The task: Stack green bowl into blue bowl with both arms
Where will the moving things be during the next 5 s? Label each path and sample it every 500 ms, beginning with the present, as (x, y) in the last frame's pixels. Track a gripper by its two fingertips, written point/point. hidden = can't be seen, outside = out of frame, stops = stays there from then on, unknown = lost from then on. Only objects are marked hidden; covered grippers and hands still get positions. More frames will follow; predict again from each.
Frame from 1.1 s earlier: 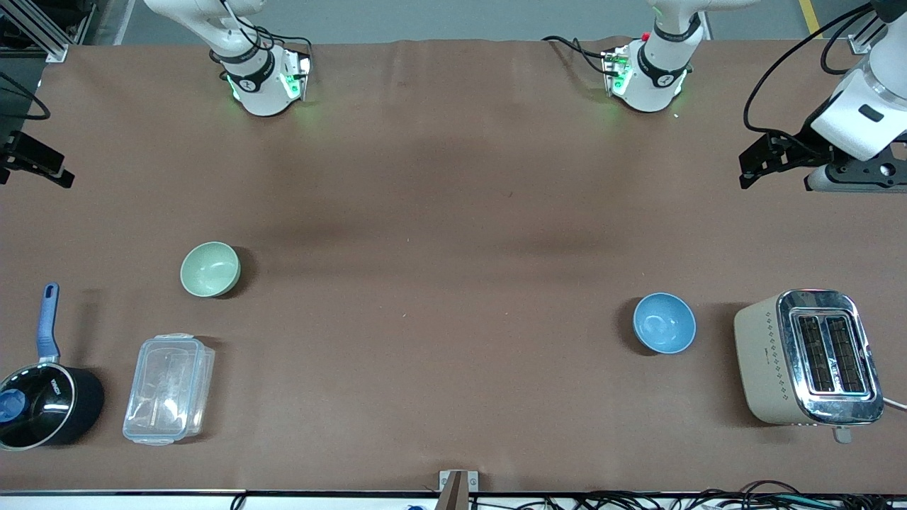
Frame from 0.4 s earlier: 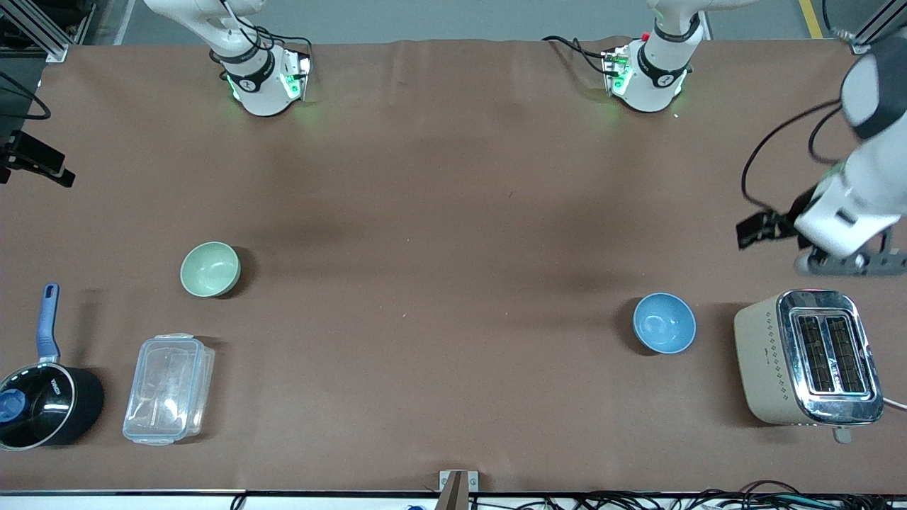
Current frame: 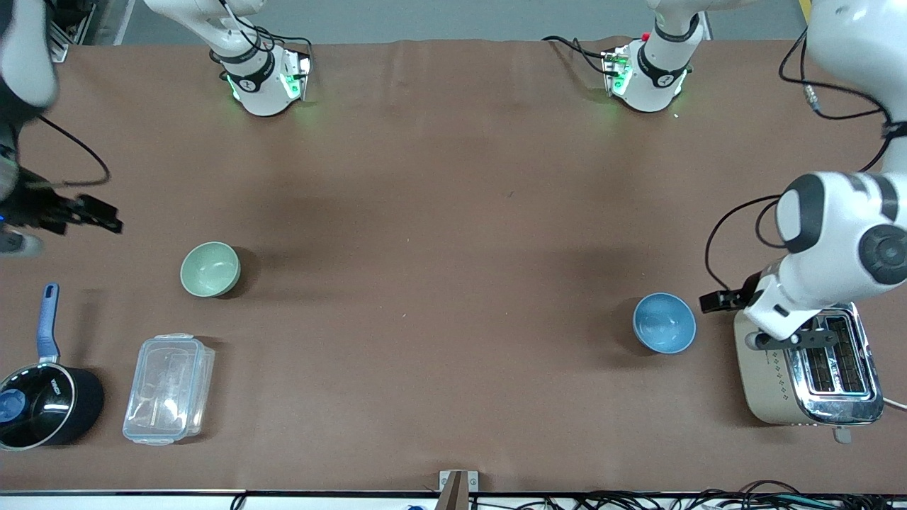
green bowl: (210, 269) (210, 269) (210, 269) (216, 260) (212, 245) (255, 231) (337, 232) (412, 237) (431, 240) stops
blue bowl: (665, 323) (665, 323) (661, 323) (613, 327) (496, 277) (439, 249) (432, 245) stops
robot's left gripper: (707, 308)/(751, 305) (679, 323)/(718, 320) (678, 322)/(690, 320) (648, 323)/(650, 323) (516, 269)/(518, 268) (454, 237)/(457, 237) (452, 261)/(480, 251) (575, 291)/(617, 270) (705, 260)/(762, 251) (782, 208)/(845, 205) (787, 181)/(850, 178)
robot's right gripper: (64, 228)/(116, 227) (143, 258)/(183, 257) (176, 263)/(208, 262) (191, 263)/(201, 263) (189, 249)/(192, 249) (216, 230)/(218, 230) (314, 236)/(317, 236) (388, 234)/(390, 235) (403, 237)/(405, 238) (408, 233)/(411, 234) (383, 231)/(408, 235)

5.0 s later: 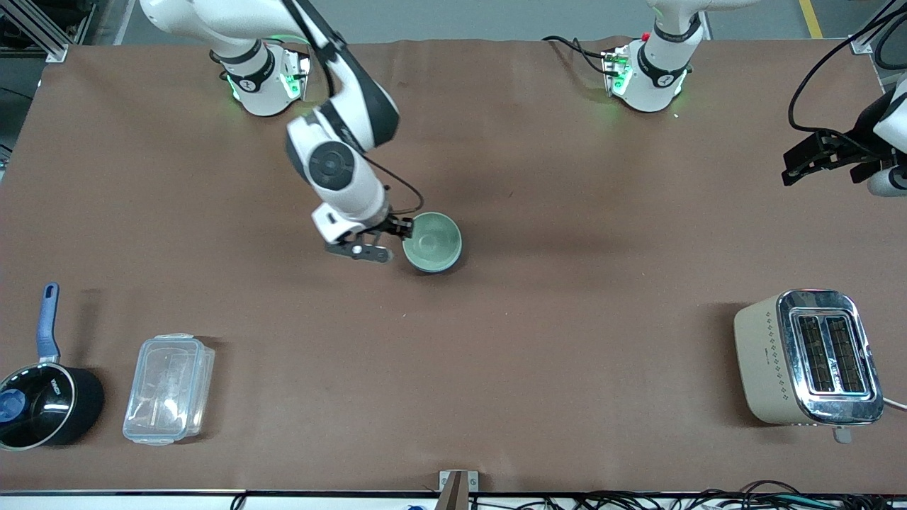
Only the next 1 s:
robot's right gripper: (373, 231)/(400, 236) (179, 222)/(225, 236) (17, 180)/(79, 186)

